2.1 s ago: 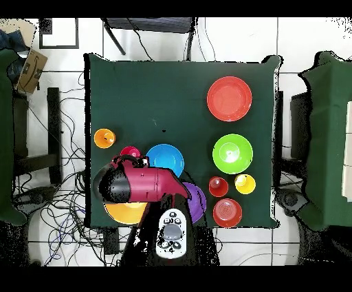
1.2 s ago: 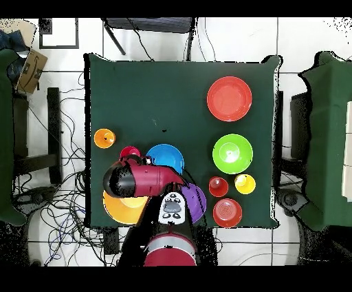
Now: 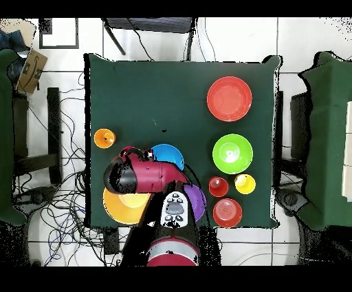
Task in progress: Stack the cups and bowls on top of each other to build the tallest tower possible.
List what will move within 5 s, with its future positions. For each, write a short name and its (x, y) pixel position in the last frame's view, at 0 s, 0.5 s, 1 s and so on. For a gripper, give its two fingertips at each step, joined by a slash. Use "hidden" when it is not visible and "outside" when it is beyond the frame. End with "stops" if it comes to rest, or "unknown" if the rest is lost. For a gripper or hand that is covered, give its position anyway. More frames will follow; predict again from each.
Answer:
gripper: (138, 149)/(149, 149) (143, 142)/(155, 142) (166, 141)/(177, 141) (180, 143)/(191, 144) (185, 144)/(196, 145) (186, 143)/(197, 144) (183, 140)/(194, 140) (180, 139)/(191, 140) (178, 143)/(188, 143) (177, 144)/(188, 144) (182, 141)/(193, 141)

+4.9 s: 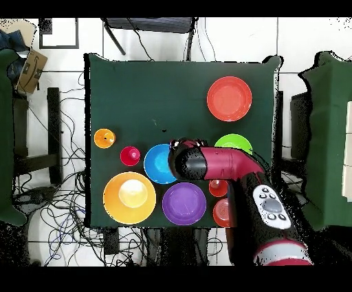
gripper: (182, 141)/(193, 141) (191, 149)/(202, 150) (189, 156)/(201, 157) (187, 157)/(198, 157) (187, 156)/(198, 157) (187, 157)/(198, 158) (185, 161)/(196, 161) (187, 160)/(199, 160) (192, 159)/(203, 160) (192, 160)/(203, 161) (195, 161)/(206, 162)

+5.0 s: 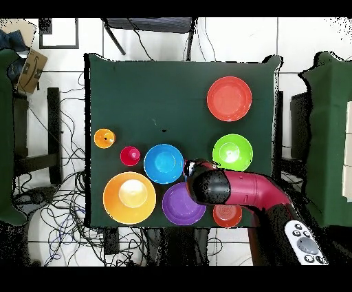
gripper: (194, 161)/(205, 162) (204, 164)/(215, 165) (210, 165)/(221, 167) (208, 167)/(219, 168) (204, 170)/(214, 171) (201, 172)/(211, 173) (198, 175)/(208, 177) (202, 181)/(212, 182) (207, 187)/(218, 187) (206, 192)/(216, 193) (208, 194)/(218, 195)

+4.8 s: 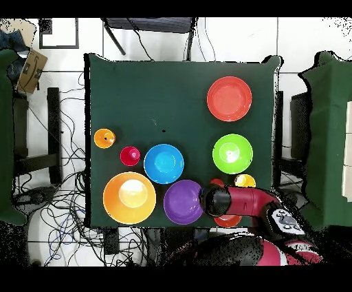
red cup: (217, 188) (218, 189) (219, 189) (220, 189) (222, 187) (223, 187) (223, 187) (226, 188) (225, 186) (220, 180) (217, 177)
gripper: (207, 194)/(217, 195) (207, 194)/(216, 194) (208, 193)/(218, 193) (209, 193)/(219, 193) (211, 190)/(221, 190) (213, 188)/(223, 188) (213, 187)/(223, 188) (218, 188)/(218, 188) (216, 185)/(216, 185) (210, 178)/(210, 178) (208, 175)/(208, 175)

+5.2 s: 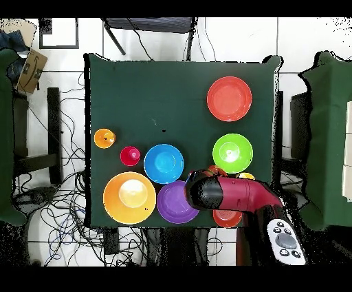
red cup: (217, 176) (218, 175) (218, 172) (220, 167) (219, 159) (220, 154) (221, 153) stops
green bowl: (233, 153) (233, 153) (233, 153) (233, 153) (233, 153) (230, 154) (227, 155) (226, 155) stops
gripper: (208, 174)/(208, 174) (208, 173)/(208, 173) (209, 170)/(209, 170) (211, 166)/(211, 166) (210, 157)/(210, 157) (211, 150)/(211, 150) (213, 152)/(213, 152) (215, 150)/(215, 150) (216, 151)/(216, 151) stops

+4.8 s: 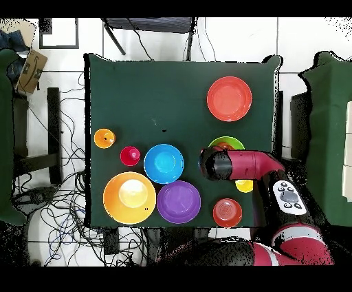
gripper: (217, 151)/(217, 151) (216, 154)/(216, 154) (216, 154)/(216, 154) (216, 154)/(216, 154) (216, 159)/(216, 159) (215, 161)/(215, 161) (213, 161)/(217, 161) (210, 161)/(220, 161) (213, 158)/(223, 158) (216, 155)/(227, 155) (213, 156)/(224, 156)

